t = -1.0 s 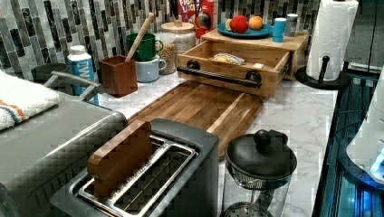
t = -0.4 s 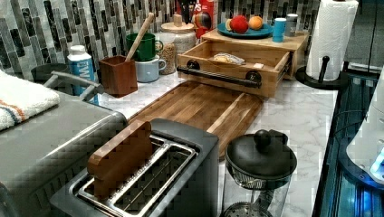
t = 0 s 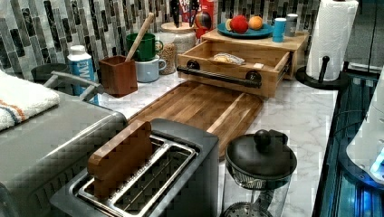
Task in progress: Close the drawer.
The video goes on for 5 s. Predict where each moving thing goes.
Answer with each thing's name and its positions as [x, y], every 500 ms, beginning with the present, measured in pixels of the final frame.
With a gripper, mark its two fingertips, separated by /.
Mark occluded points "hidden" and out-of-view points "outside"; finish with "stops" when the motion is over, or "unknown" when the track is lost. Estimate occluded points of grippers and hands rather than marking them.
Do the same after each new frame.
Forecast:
wooden drawer with black handle: [233, 68] [233, 68] [233, 68] [233, 68] [233, 68] [233, 68] [233, 68] [233, 68] [236, 66] [239, 63] [244, 59]
black robot gripper: [178, 28]/[191, 26] [181, 46]/[194, 43] [185, 65]/[197, 60] [180, 69]/[184, 65] [181, 81]/[183, 77] [192, 97]/[193, 94] [202, 106]/[203, 104] [211, 99]/[212, 96] [217, 91]/[219, 89] [213, 87]/[215, 85] [215, 81]/[216, 79]

